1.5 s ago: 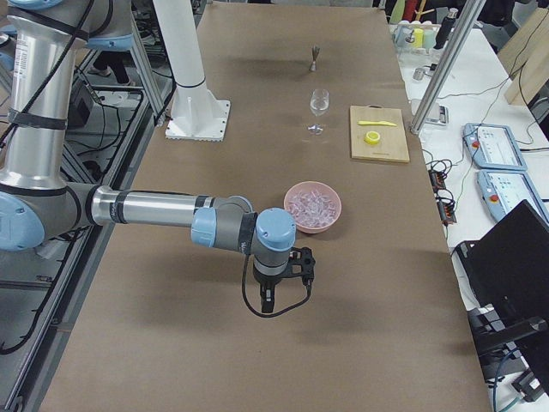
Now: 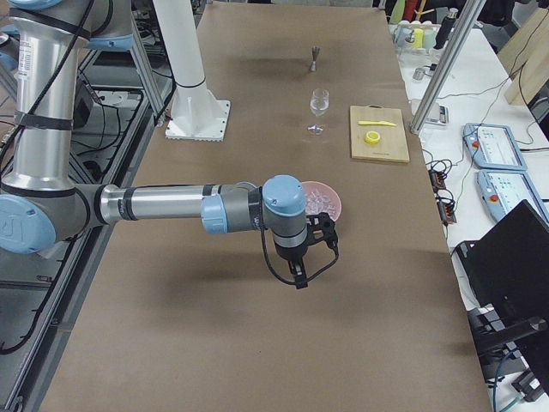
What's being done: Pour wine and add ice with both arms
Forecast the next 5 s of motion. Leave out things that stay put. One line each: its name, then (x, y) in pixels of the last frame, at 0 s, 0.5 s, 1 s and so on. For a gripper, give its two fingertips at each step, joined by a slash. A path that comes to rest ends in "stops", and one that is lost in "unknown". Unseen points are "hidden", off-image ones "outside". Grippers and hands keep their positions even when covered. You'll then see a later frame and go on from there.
robot's left gripper: outside outside outside (328, 5)/(323, 10) (323, 22)/(319, 28) (315, 34)/(312, 44) (309, 43)/(307, 52) (310, 48)/(310, 56) (313, 56)/(313, 64) stops

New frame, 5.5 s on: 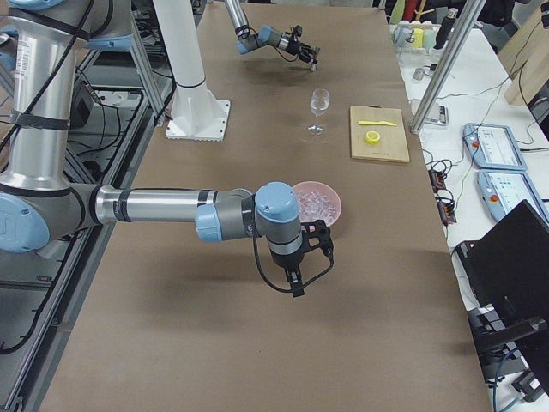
steel jigger: (315, 58) (315, 58) (315, 58) (315, 58) (315, 58) (315, 57) (316, 58) (316, 62) (305, 75) (304, 79) (308, 80)
robot's left gripper: (317, 56)/(316, 64) (318, 56)/(318, 63) (319, 58)/(319, 65) (320, 60)/(320, 65) (320, 60)/(320, 64) (320, 61)/(320, 63) (322, 59)/(322, 62) (322, 70)/(321, 73) (309, 86)/(306, 88) (306, 91)/(303, 92) (314, 91)/(310, 93)

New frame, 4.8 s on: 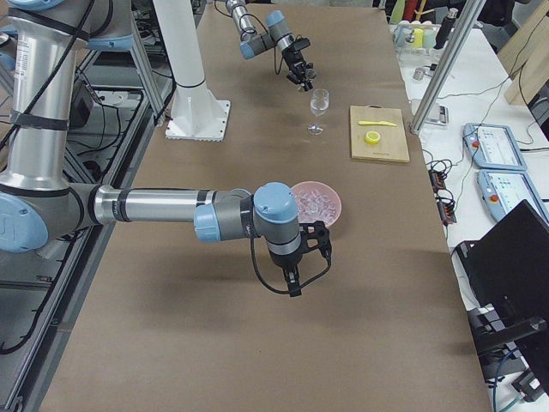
steel jigger: (306, 81) (310, 79) (314, 78) (315, 78) (316, 80) (318, 81) (319, 81) (320, 79) (321, 78) (323, 75) (324, 73)
robot's left gripper: (311, 91)/(307, 93) (316, 90)/(313, 92) (316, 87)/(312, 89) (316, 86)/(313, 88) (317, 87)/(314, 89) (318, 88)/(315, 91) (319, 89)/(316, 92) (320, 88)/(316, 90) (322, 85)/(319, 87) (324, 82)/(320, 84) (326, 77)/(323, 80)

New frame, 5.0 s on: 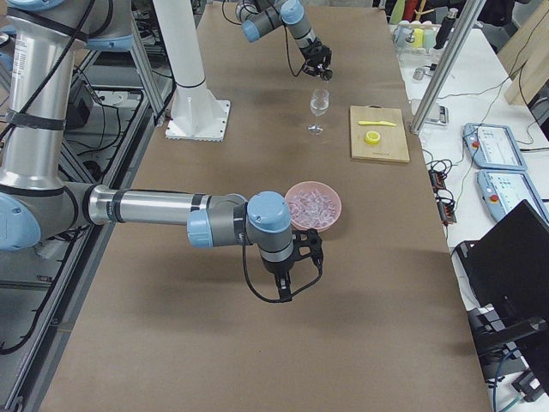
steel jigger: (324, 73) (321, 74) (318, 75) (319, 75) (321, 75) (322, 74) (320, 68) (316, 60) (313, 51) (317, 43) (317, 45)
robot's left gripper: (326, 78)/(322, 80) (324, 76)/(320, 79) (320, 79)/(316, 82) (320, 81)/(317, 83) (321, 80)/(317, 83) (324, 81)/(320, 84) (323, 74)/(319, 77) (318, 70)/(315, 72) (317, 57)/(316, 58) (322, 49)/(322, 50) (322, 51)/(322, 52)

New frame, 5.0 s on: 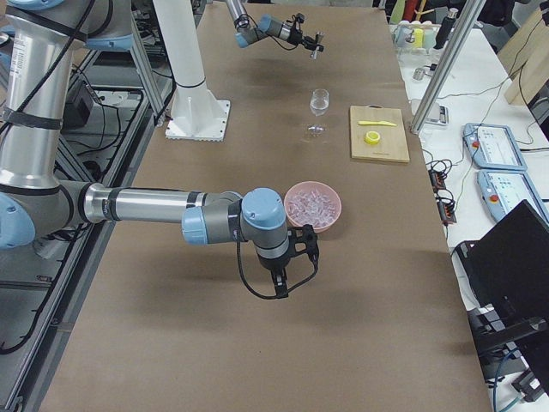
robot's left gripper: (322, 50)/(322, 52) (322, 53)/(322, 55) (327, 44)/(328, 46) (326, 45)/(327, 46) (325, 46)/(327, 48) (324, 47)/(326, 49) (321, 47)/(325, 52) (318, 43)/(324, 51) (316, 30)/(320, 40) (313, 31)/(313, 42) (311, 14)/(306, 24)

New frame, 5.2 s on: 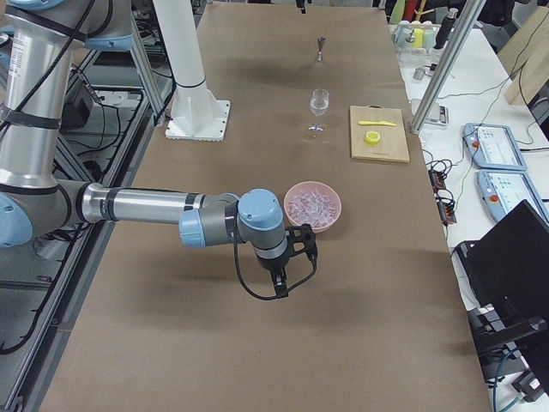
clear ice cube: (314, 213) (314, 213) (314, 213) (314, 213) (314, 213) (314, 213) (314, 213) (314, 211) (317, 191) (320, 136) (320, 101)
robot's left gripper: (309, 5)/(303, 14) outside outside stops
robot's right gripper: (278, 262)/(284, 292) (284, 240)/(289, 270) (296, 215)/(297, 243) (307, 201)/(306, 225) (316, 191)/(314, 211) (318, 197)/(317, 213) (317, 205)/(316, 216) (317, 209)/(316, 215) (319, 186)/(319, 190) (326, 124)/(326, 129) (319, 94)/(319, 99)

